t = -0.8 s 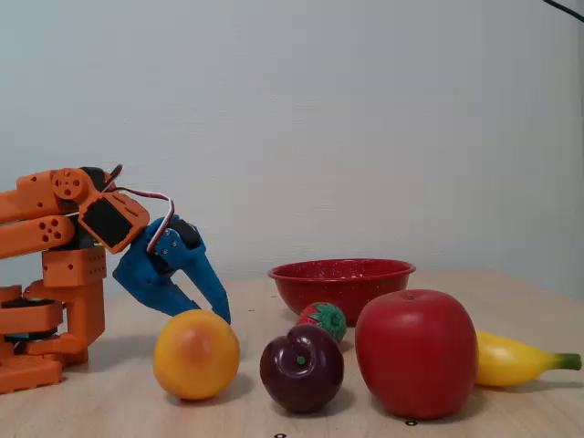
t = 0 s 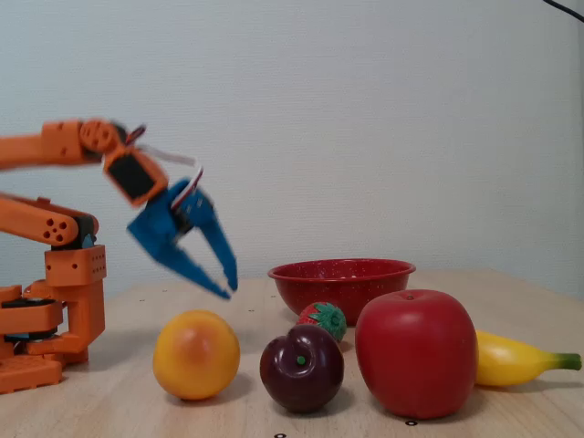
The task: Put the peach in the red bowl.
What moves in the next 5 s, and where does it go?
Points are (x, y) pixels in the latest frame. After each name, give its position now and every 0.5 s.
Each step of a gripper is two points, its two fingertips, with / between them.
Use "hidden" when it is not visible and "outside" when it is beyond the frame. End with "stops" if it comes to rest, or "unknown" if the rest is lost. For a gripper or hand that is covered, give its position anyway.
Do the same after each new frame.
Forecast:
orange peach: (196, 355) (196, 355) (196, 355) (196, 355) (196, 355) (196, 355) (195, 355) (196, 354) (191, 352) (192, 350) (235, 271)
blue gripper: (229, 297)/(235, 290) (181, 277)/(204, 274) (145, 287)/(225, 272) (141, 326)/(257, 299) (143, 362)/(262, 332) (138, 386)/(260, 355) (144, 390)/(257, 363) (150, 390)/(255, 367) (146, 388)/(247, 366) (147, 385)/(245, 365) (195, 303)/(288, 284)

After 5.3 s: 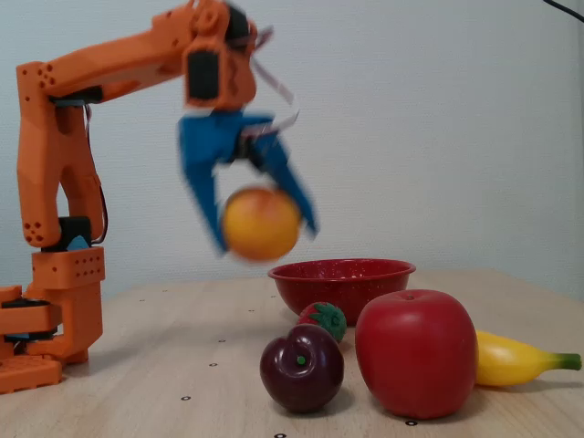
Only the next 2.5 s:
orange peach: (261, 224) (302, 163) (336, 268) (357, 282) stops
blue gripper: (224, 254)/(314, 235) (290, 192)/(339, 160) (321, 278)/(364, 254) (325, 255)/(361, 229) (291, 207)/(298, 200) (226, 276)/(233, 266)

